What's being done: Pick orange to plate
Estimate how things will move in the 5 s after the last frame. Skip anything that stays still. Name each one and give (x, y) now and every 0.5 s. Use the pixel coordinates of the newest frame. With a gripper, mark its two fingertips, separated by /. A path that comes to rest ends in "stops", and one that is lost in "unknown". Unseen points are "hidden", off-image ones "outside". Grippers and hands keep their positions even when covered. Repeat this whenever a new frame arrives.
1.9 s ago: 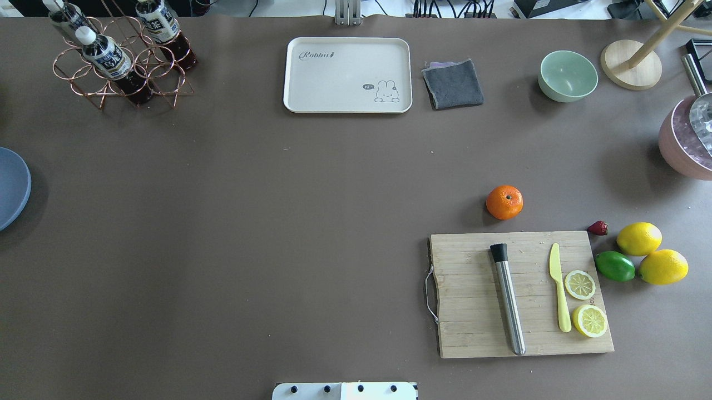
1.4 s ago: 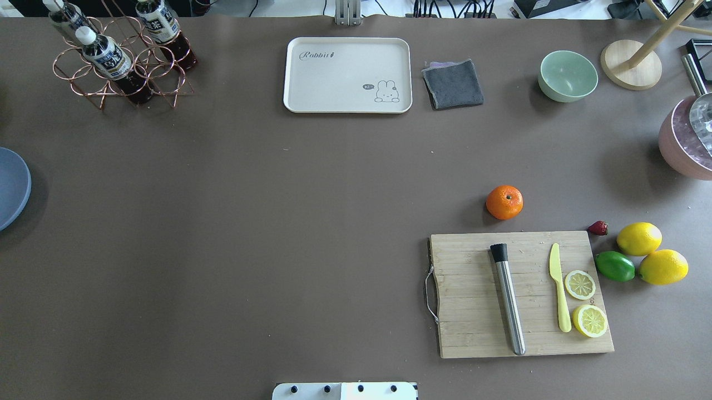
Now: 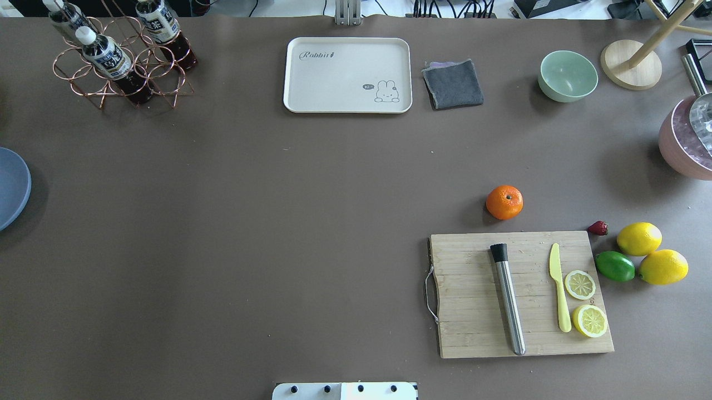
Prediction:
blue plate: (0, 192) (0, 192) (0, 192) (0, 192) (0, 192) (0, 192) (0, 193) (0, 195) (28, 171) (123, 158) (244, 180)
robot's left gripper: outside outside outside outside outside outside outside outside outside (61, 161)/(63, 160) (195, 199)/(197, 198)
robot's right gripper: outside outside outside outside outside outside outside outside outside (645, 166)/(679, 159) (537, 165)/(573, 160)

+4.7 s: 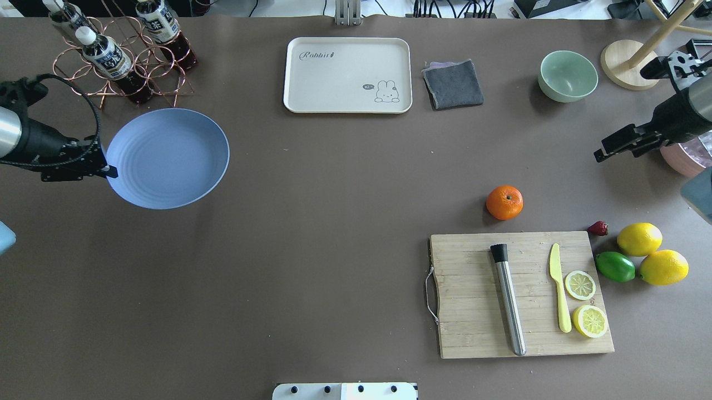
blue plate: (168, 158) (280, 193) (320, 217) (340, 230) (348, 237) stops
orange: (504, 202) (504, 202) (504, 202) (504, 202) (504, 202) (504, 202) (478, 201) (443, 200) (372, 235) (360, 240) (356, 241)
robot's left gripper: (117, 176)/(118, 175) (233, 212)/(234, 211) (272, 236)/(273, 235) (292, 247)/(294, 246) (300, 253)/(302, 252) (291, 256)/(313, 247) (282, 255)/(318, 239) (276, 240)/(313, 224) (218, 211)/(255, 199) (206, 207)/(244, 196) (208, 205)/(245, 194)
robot's right gripper: (596, 158)/(630, 153) (511, 174)/(548, 170) (485, 193)/(523, 189) (486, 197)/(524, 193) (490, 202)/(528, 197) (489, 209)/(526, 204) (488, 208)/(517, 204) (438, 200)/(470, 200) (355, 240)/(388, 241) (339, 245)/(371, 246) (337, 245)/(373, 246)

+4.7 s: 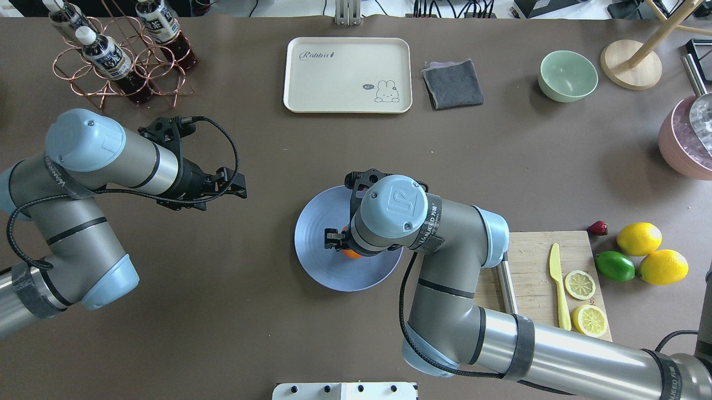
robot's left gripper: (207, 206)/(244, 195) (206, 202)/(244, 191) (159, 178)/(197, 167) (26, 164)/(63, 163) outside outside outside outside outside stops
robot's right gripper: (338, 245)/(371, 246) (332, 244)/(374, 244) (386, 206)/(430, 207) (523, 179)/(566, 175) (663, 191)/(705, 180) outside outside stops

